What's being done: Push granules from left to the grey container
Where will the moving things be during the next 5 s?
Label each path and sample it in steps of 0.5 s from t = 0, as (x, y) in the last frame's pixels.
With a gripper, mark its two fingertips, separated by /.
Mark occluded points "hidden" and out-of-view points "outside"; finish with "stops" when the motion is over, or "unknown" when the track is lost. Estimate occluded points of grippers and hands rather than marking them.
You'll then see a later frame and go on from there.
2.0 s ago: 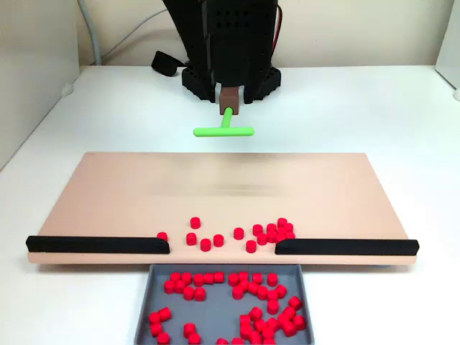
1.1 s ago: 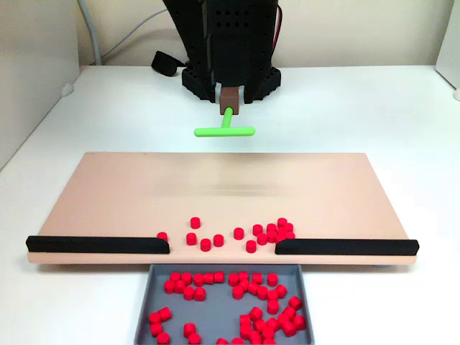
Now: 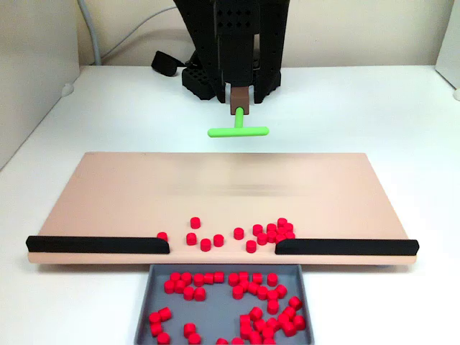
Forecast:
green T-shaped pusher with brown handle: (239, 116) (250, 116) (266, 117) (285, 131) (307, 160) (322, 181) (338, 203) (335, 211) (328, 216) (329, 218) (323, 217)
black robot gripper: (224, 101)/(255, 101) (236, 101)/(267, 101) (264, 99)/(292, 106) (300, 110)/(322, 126) (330, 137)/(349, 157) (347, 158)/(365, 181) (363, 180)/(380, 204) (361, 188)/(377, 213) (355, 193)/(370, 220) (356, 196)/(372, 223) (350, 195)/(366, 221)

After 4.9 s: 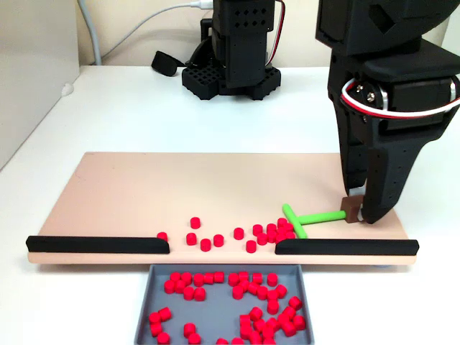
green T-shaped pusher with brown handle: (325, 217) (316, 216) (305, 216) (300, 218) (296, 220) (293, 222) (292, 223) (288, 225) (301, 210) (325, 184) (349, 158)
red granule: (239, 234) (239, 234) (239, 234) (237, 234) (236, 234) (235, 234) (234, 234) (231, 234) (228, 235) stops
red granule: (251, 247) (251, 247) (251, 247) (251, 247) (250, 248) (250, 248) (250, 248) (238, 286) (230, 311) stops
red granule: (257, 230) (257, 230) (248, 230) (245, 229) (243, 228) (241, 228) (240, 228) (237, 229) (233, 229) (231, 229) (228, 229)
red granule: (262, 239) (259, 239) (254, 239) (252, 240) (250, 240) (248, 241) (247, 241) (244, 243) (241, 244) stops
red granule: (272, 229) (270, 229) (258, 231) (253, 232) (249, 233) (245, 234) (244, 234) (241, 236) (238, 237) stops
red granule: (272, 236) (268, 237) (264, 240) (262, 242) (261, 243) (259, 244) (259, 244) (256, 245) (253, 246) stops
red granule: (282, 224) (277, 223) (264, 223) (260, 224) (255, 224) (251, 225) (250, 225) (245, 226) (242, 226) (239, 226) (237, 226)
red granule: (288, 229) (280, 228) (267, 229) (263, 229) (258, 230) (254, 231) (253, 231) (249, 232) (245, 232) (243, 233) (241, 233)
red granule: (282, 233) (277, 234) (270, 234) (265, 235) (260, 236) (257, 237) (256, 237) (252, 238) (249, 239) (247, 239) (245, 239)
red granule: (280, 239) (276, 242) (269, 247) (272, 259) (275, 270) (279, 280) stops
red granule: (290, 237) (285, 239) (276, 242) (273, 253) (271, 263) (268, 274) (265, 277) stops
black robot gripper: (351, 195)/(367, 221) (344, 194)/(359, 221) (333, 195)/(346, 222) (328, 196)/(342, 223) (324, 197)/(338, 225) (321, 198)/(335, 226) (320, 199)/(334, 226) (316, 200)/(331, 227) (325, 185)/(344, 210) (343, 160)/(367, 180) (361, 135)/(391, 151)

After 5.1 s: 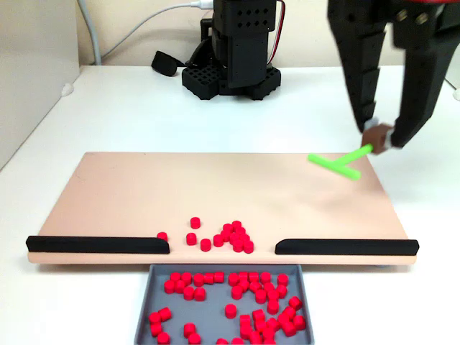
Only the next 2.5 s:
green T-shaped pusher with brown handle: (354, 153) (327, 92) (253, 78) (236, 82) (232, 84) (228, 86)
black robot gripper: (365, 130)/(395, 145) (315, 76)/(348, 79) (239, 65)/(270, 65) (221, 70)/(252, 71) (217, 72)/(249, 73) (214, 74)/(246, 75)

